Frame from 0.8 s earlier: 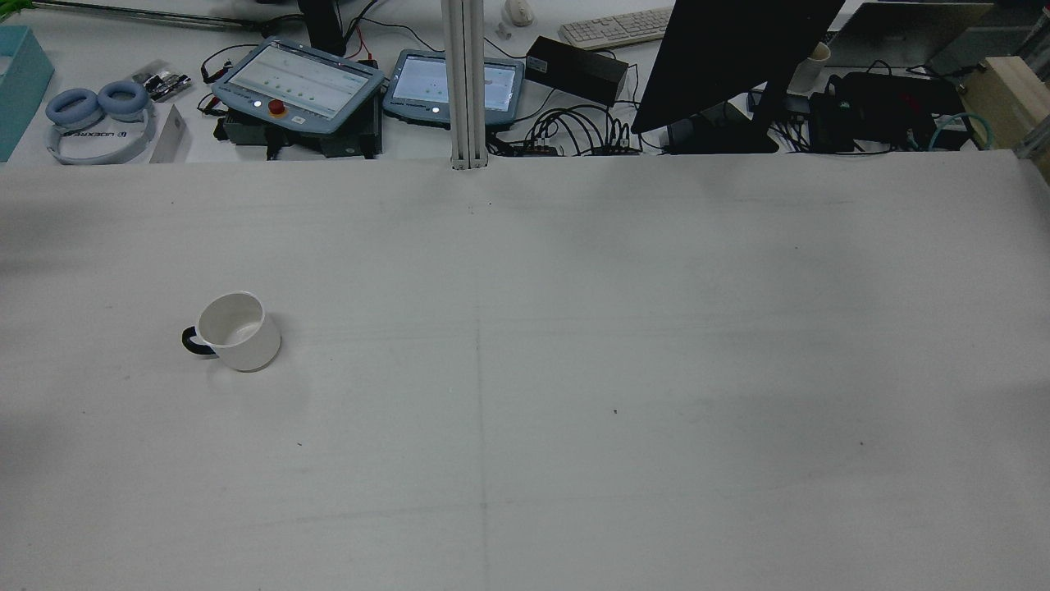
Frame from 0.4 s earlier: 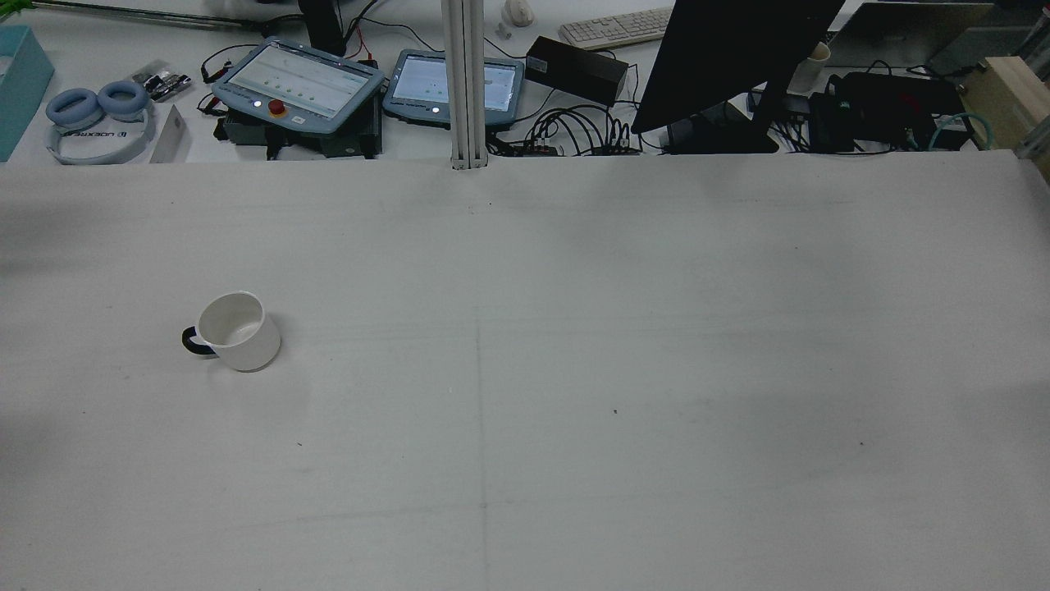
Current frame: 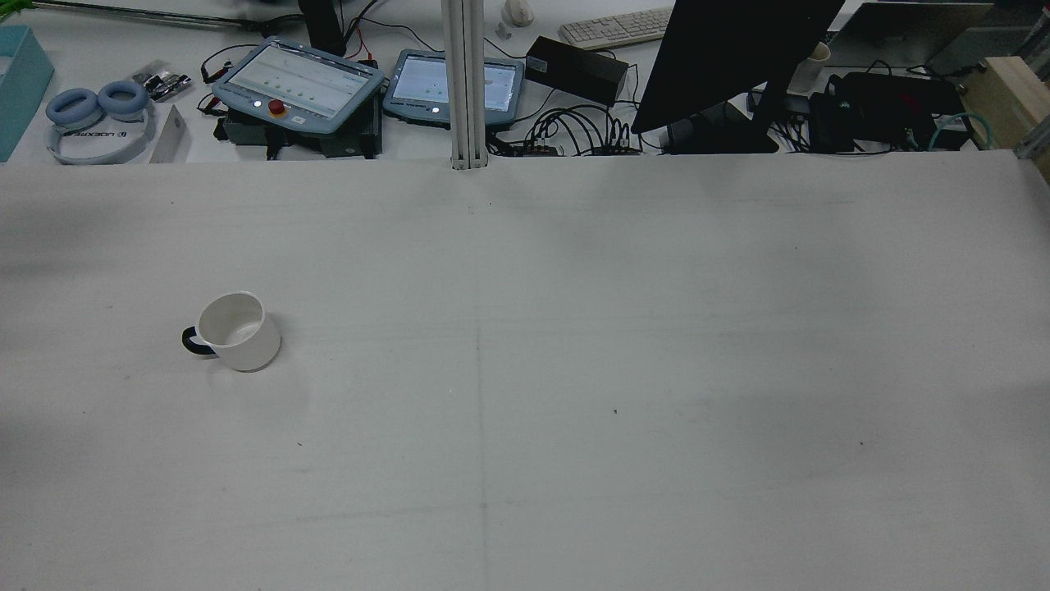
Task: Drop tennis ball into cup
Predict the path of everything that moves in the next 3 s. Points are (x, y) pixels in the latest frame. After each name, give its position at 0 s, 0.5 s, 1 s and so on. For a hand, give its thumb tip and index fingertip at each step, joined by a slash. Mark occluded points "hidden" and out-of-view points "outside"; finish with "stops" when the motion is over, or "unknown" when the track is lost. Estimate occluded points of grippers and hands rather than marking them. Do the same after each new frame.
yellow-green tennis ball: hidden (0, 117) (69, 164) (155, 223) (198, 276) (232, 322) (236, 323)
five-fingered robot hand: outside outside (90, 194)/(125, 176) (174, 254)/(202, 233) (222, 290)/(249, 263) (257, 314)/(286, 283) (238, 286)/(269, 266)

